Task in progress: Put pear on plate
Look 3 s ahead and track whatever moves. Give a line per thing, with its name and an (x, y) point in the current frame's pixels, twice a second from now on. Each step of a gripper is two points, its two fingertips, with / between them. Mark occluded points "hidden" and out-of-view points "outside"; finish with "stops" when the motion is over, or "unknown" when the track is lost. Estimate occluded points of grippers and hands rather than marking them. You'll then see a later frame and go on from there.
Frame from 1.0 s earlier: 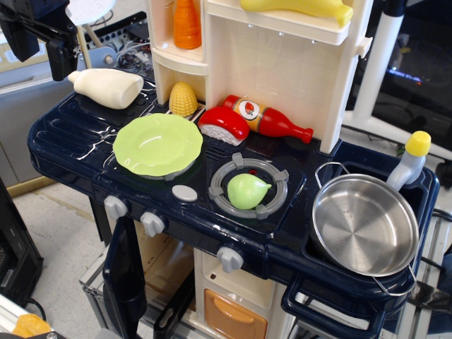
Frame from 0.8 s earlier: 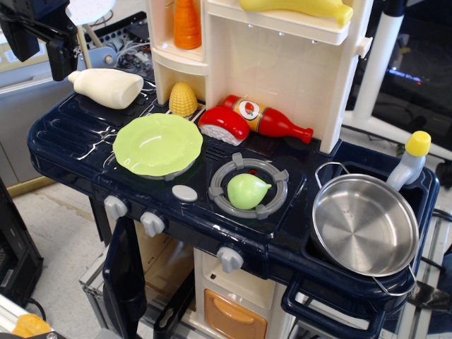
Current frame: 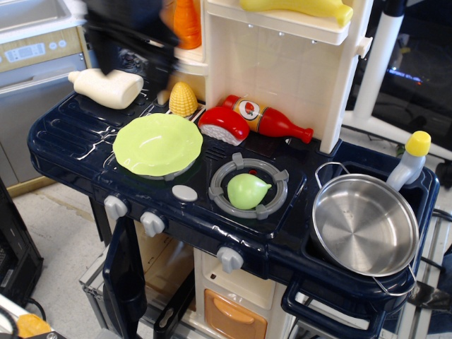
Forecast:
light green toy pear: (247, 191) (247, 191) (247, 191) (245, 191) (234, 186) (204, 161) (155, 114)
black robot gripper: (106, 73)/(155, 95) (185, 117)/(229, 150) (253, 163)/(297, 203) (240, 168)/(273, 202) (225, 176)/(251, 204) (197, 150)/(220, 179) (151, 105)/(170, 133)

